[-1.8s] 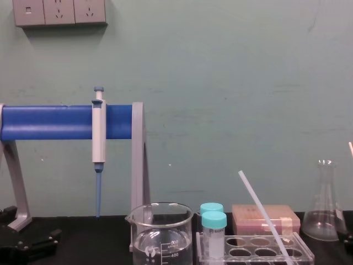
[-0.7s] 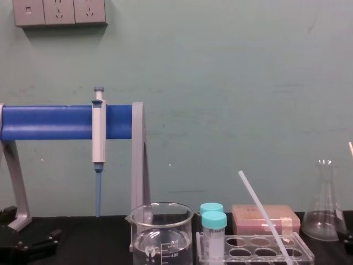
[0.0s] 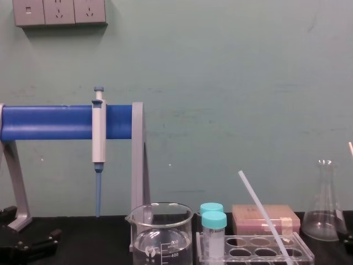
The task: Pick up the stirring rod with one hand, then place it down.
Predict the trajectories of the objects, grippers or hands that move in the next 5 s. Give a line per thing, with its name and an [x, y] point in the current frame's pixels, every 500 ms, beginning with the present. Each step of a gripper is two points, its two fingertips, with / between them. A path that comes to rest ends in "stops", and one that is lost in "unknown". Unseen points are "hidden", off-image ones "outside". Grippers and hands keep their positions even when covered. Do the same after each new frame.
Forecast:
white translucent stirring rod: [269, 225] [269, 225] [269, 225] [269, 225] [269, 225] [269, 225] [269, 225] [269, 225] [269, 225] [270, 224] [270, 207]
right black gripper: [346, 242]/[352, 216] [330, 223]/[349, 196] [314, 203]/[346, 175] [288, 195]/[318, 172] [268, 190]/[294, 172] [257, 192]/[281, 177] [249, 196]/[271, 184] [241, 200]/[261, 191] [243, 199]/[259, 192] [248, 198]/[256, 193] [252, 178]/[257, 175]

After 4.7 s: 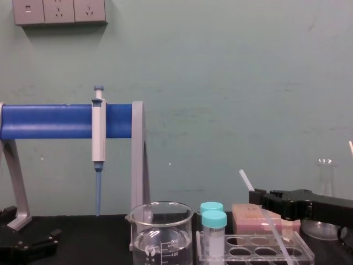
white translucent stirring rod: [270, 224] [270, 195] [270, 167] [272, 135] [291, 135] [297, 147] stops
right black gripper: [251, 197]/[256, 194] [253, 166]/[258, 162] [255, 134]/[261, 130] [259, 100]/[266, 96] [282, 101]/[291, 96] [288, 112]/[296, 107] stops

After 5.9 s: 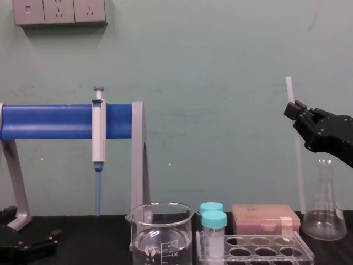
white translucent stirring rod: [296, 145] [296, 145] [296, 145] [295, 146] [292, 151] [288, 156] [282, 168] [280, 178] [279, 190] [277, 202] [277, 212]
right black gripper: [287, 110]/[296, 105] [287, 110]/[296, 105] [287, 110]/[296, 105] [286, 111]/[295, 106] [281, 116]/[290, 110] [277, 120]/[285, 115] [271, 132]/[280, 127] [269, 141]/[277, 136] [267, 153]/[275, 148] [265, 165]/[273, 161] [264, 177]/[271, 173]

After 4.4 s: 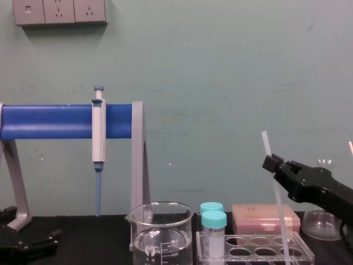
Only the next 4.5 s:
white translucent stirring rod: [277, 200] [277, 211] [277, 215] [275, 215] [273, 216] [272, 219] [271, 222] stops
right black gripper: [265, 163]/[273, 158] [264, 176]/[271, 172] [264, 181]/[271, 177] [261, 180]/[271, 176] [262, 175]/[277, 169] [270, 163]/[293, 156] [278, 151]/[309, 142] [291, 154]/[325, 142] [312, 178]/[343, 162] [324, 193]/[352, 174]

